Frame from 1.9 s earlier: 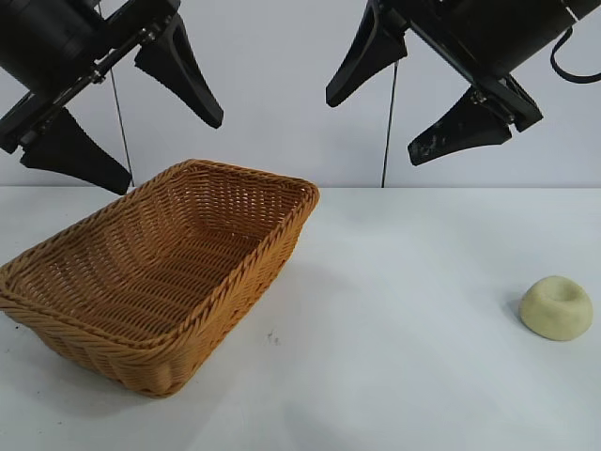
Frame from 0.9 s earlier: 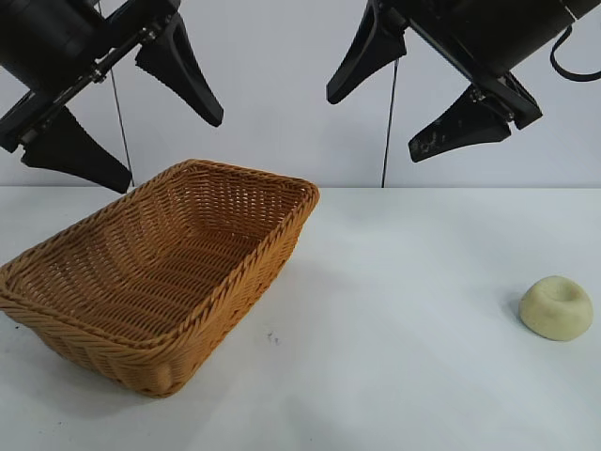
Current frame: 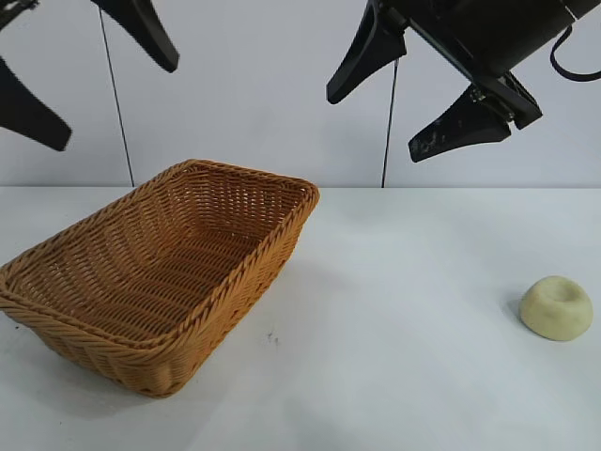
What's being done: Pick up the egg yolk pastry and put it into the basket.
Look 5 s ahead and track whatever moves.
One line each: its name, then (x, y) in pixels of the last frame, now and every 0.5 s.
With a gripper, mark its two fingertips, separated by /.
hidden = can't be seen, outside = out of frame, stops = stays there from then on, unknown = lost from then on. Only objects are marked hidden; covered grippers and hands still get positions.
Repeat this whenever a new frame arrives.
brown wicker basket: (160, 274) (160, 274) (160, 274) (160, 274) (160, 274) (160, 274) (165, 272) (181, 266) (209, 213) (249, 217) (257, 251)
robot's left gripper: (85, 130)/(154, 79) outside/(58, 185) outside/(56, 207) (17, 328)/(92, 267) (62, 371)/(124, 313) (63, 428)/(112, 367) (99, 374)/(134, 332) (108, 372)/(116, 363) (92, 267)/(101, 261) (128, 247)/(136, 243) (129, 286)/(138, 283)

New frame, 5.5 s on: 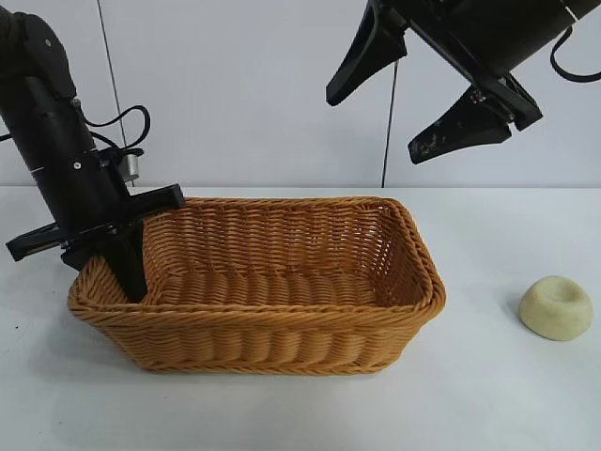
robot's left gripper: (134, 308)/(142, 305) (123, 310)/(167, 295) (128, 240)/(184, 221) (79, 123)/(136, 119) outside/(47, 115) outside outside stops
robot's right gripper: (345, 121)/(398, 160) (345, 121)/(398, 160) (345, 121)/(398, 160) (345, 121)/(398, 160) (345, 121)/(398, 160) (345, 121)/(398, 160) (345, 121)/(398, 160) (345, 121)/(398, 160) (390, 108)/(448, 131) (484, 137)/(551, 142) (563, 183)/outside

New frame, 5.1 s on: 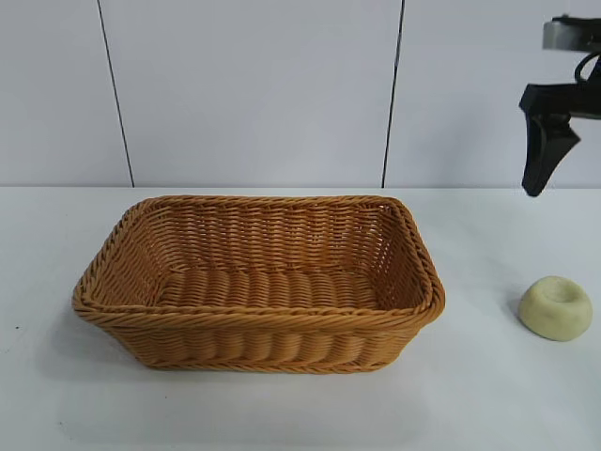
pale yellow egg yolk pastry: (556, 308) (556, 308) (560, 285) (545, 173) (426, 135) (292, 171) (270, 260) (268, 272) (266, 278) stops
robot's right gripper: (553, 208)/outside (530, 335)/(590, 342) (559, 333)/(565, 334) (557, 179)/(562, 179) (442, 159)/(447, 159) (288, 194)/(292, 194) (254, 292)/(278, 290) (251, 208)/(310, 198) (368, 146)/(422, 140) (506, 135)/(565, 136) (568, 155)/outside

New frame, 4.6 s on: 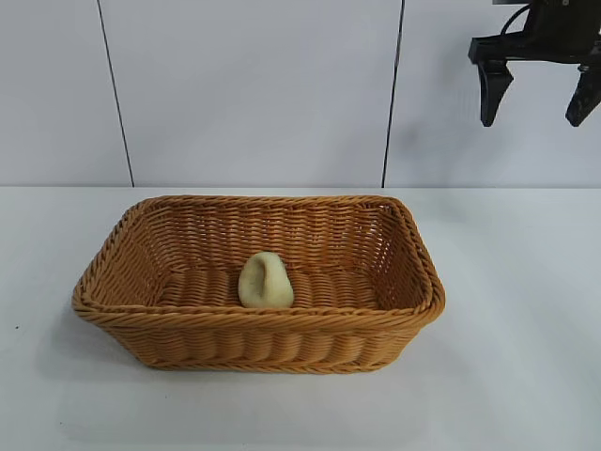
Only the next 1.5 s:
robot's right gripper: (506, 135)/(565, 136) (591, 160)/outside outside outside

